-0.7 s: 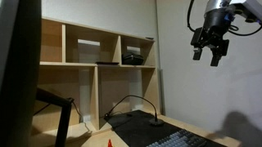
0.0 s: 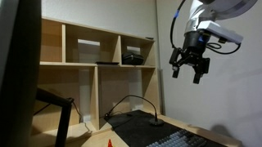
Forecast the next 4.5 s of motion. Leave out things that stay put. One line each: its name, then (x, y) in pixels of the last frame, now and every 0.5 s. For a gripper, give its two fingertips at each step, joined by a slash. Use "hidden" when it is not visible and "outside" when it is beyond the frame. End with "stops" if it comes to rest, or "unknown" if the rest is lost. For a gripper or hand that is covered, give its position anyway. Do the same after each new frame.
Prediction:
gripper: (195, 83)/(176, 78) (187, 90)/(168, 86) (169, 107)/(148, 102) (167, 110)/(146, 106) (153, 124)/(133, 118) (151, 127)/(131, 120) (146, 139)/(127, 131) (145, 137)/(127, 129) (146, 137)/(129, 128) (146, 142)/(129, 133)

